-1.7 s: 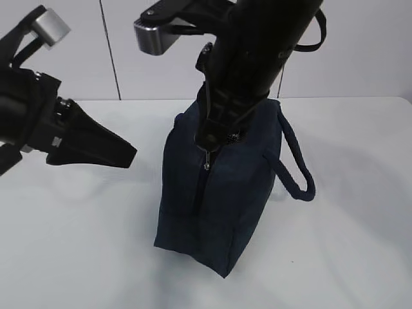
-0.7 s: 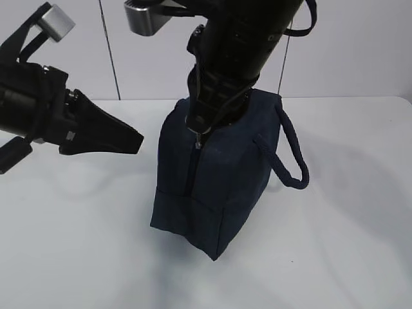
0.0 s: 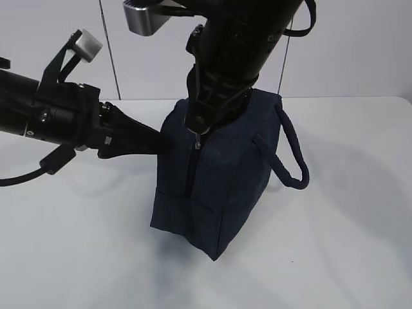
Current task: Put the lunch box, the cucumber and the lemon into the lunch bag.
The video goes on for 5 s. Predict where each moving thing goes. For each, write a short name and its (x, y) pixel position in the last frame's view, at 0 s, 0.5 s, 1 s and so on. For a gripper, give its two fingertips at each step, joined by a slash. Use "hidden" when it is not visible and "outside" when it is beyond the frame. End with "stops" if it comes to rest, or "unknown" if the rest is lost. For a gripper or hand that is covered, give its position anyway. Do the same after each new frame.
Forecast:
navy blue lunch bag: (216, 167) (215, 167) (215, 167) (216, 167) (218, 166) (216, 168) (214, 170) (213, 173) (212, 178) (210, 181) (209, 184)
robot's left gripper: (162, 142)/(168, 147) (171, 144)/(176, 147) (174, 145)/(174, 145) (174, 147)/(175, 147) (176, 147)/(176, 147) (175, 152)/(175, 152) (173, 156)/(173, 156) (173, 161)/(173, 161) (169, 173)/(169, 173) (167, 180)/(167, 180) (165, 183)/(165, 183)
robot's right gripper: (197, 123)/(198, 123) (196, 123)/(197, 123) (196, 124)/(196, 123) (195, 116)/(195, 116) (202, 105)/(202, 104) (205, 99)/(205, 99) (211, 87)/(212, 86) (221, 84)/(221, 84) (233, 81)/(233, 81) (241, 79)/(241, 79) (243, 98)/(243, 98)

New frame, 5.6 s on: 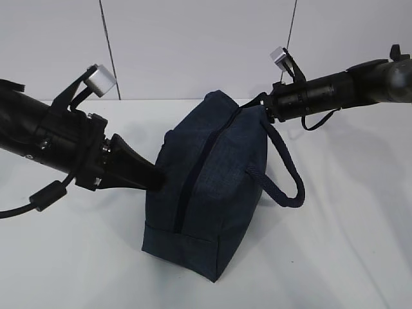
robot's left gripper: (164, 184)/(164, 184) (163, 184)/(163, 184) (165, 181)/(165, 181) (165, 175)/(168, 179) (146, 156)/(161, 163) (71, 123)/(96, 129) outside/(29, 105) outside outside stops
robot's right gripper: (237, 115)/(237, 115) (237, 128)/(237, 128) (237, 126)/(239, 126) (246, 79)/(258, 76) (273, 36)/(292, 33) outside outside outside outside stops

